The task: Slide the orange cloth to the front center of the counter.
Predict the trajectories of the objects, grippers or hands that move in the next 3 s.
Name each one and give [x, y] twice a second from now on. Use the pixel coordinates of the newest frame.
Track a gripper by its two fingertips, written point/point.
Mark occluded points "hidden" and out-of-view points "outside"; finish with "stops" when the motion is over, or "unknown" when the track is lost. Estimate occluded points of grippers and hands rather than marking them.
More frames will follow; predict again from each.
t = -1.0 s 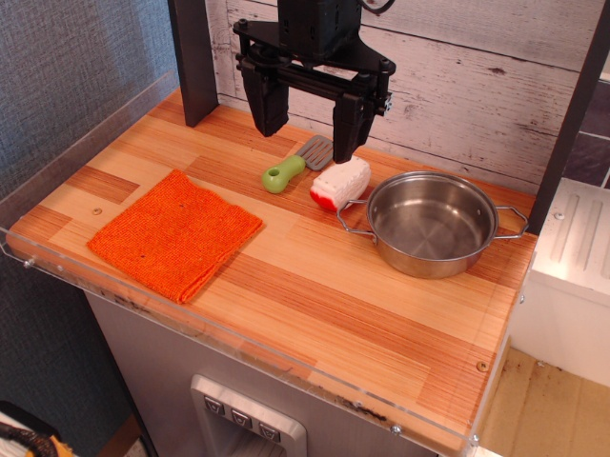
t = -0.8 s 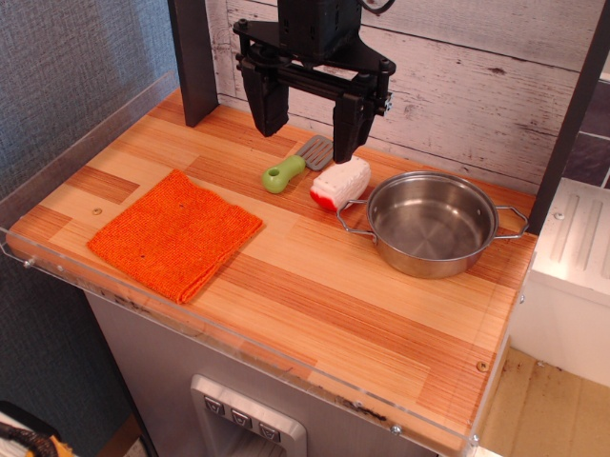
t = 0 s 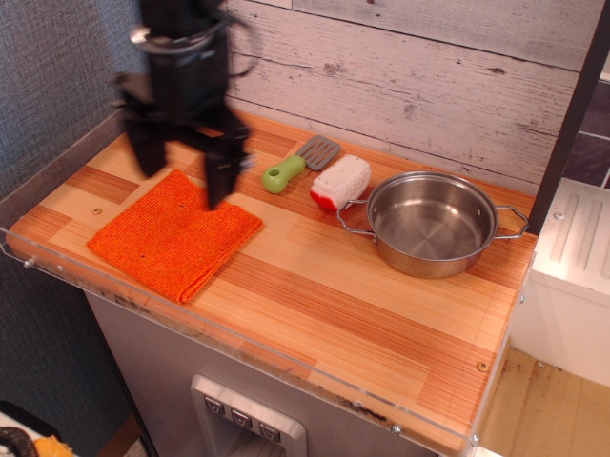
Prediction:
orange cloth: [175, 235] [175, 235] [175, 235] [194, 246] [274, 291] [293, 299] [293, 299]
black robot gripper: [152, 173]/[215, 206] [130, 207]/[181, 239] [134, 234]/[175, 265] [151, 242]/[195, 276] [230, 272]/[285, 312] [257, 258]/[322, 297] [246, 229]/[316, 268]

